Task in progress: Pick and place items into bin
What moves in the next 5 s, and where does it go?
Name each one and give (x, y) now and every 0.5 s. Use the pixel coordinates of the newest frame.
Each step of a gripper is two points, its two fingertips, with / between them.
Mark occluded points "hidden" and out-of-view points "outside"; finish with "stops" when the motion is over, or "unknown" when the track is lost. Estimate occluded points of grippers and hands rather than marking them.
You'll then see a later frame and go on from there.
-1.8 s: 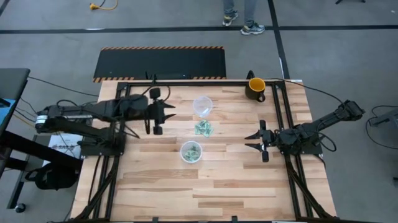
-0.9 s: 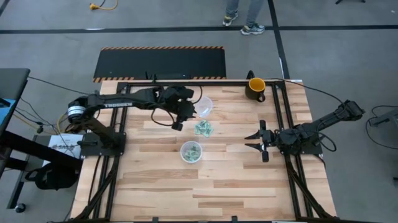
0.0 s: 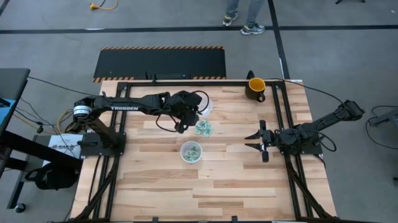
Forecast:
robot's left gripper: (202, 114)/(199, 119) (205, 118)/(203, 123) (203, 119)/(201, 125) (200, 118)/(197, 122) (202, 119)/(199, 122) (201, 121)/(197, 123) (200, 121)/(197, 124) (201, 125)/(197, 127) stops

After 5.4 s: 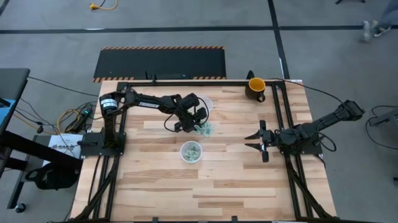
green and white packet: (203, 125) (203, 125) (203, 125) (203, 125) (202, 125) (202, 125) (202, 125) hidden hidden (201, 110) (202, 110)
robot's left gripper: (202, 128)/(198, 130) (202, 128)/(198, 130) (202, 127)/(198, 130) (201, 128)/(198, 130) (200, 129)/(200, 129) (199, 130)/(199, 130) (200, 130)/(200, 130) (202, 129)/(201, 129) (204, 125)/(204, 125) (202, 104)/(202, 104) (200, 108)/(200, 108)

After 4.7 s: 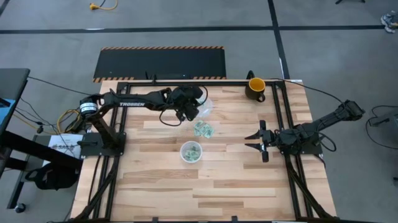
robot's left gripper: (200, 104)/(200, 104) (201, 108)/(200, 109) (199, 114)/(196, 117) (198, 122)/(195, 125) (197, 123)/(193, 125) (198, 124)/(194, 127) (197, 126)/(194, 129) (197, 127)/(194, 130) stops

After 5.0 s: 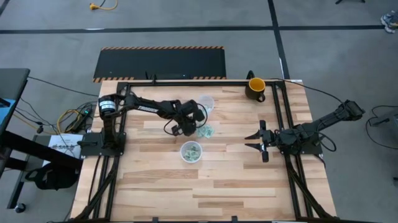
green and white packet: (200, 126) (201, 127) (201, 124) (202, 117) (203, 111) stops
robot's left gripper: (196, 130)/(196, 130) (198, 131)/(198, 131) (199, 123)/(199, 123) (202, 113)/(202, 113) (202, 103)/(202, 103) (203, 105)/(203, 105) (201, 121)/(199, 123) (200, 117)/(198, 120) (195, 123)/(192, 125) (195, 126)/(192, 127) (197, 128)/(194, 129)

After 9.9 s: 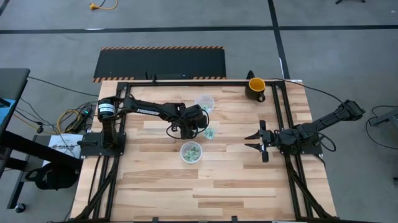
robot's left gripper: (197, 128)/(195, 129) (199, 128)/(193, 129) (199, 127)/(193, 128) (200, 128)/(194, 129) (198, 129)/(192, 130) (194, 131)/(191, 132) (191, 132)/(191, 132) (194, 129)/(194, 129) (199, 126)/(199, 126) (209, 119)/(209, 119) (208, 102)/(208, 102)

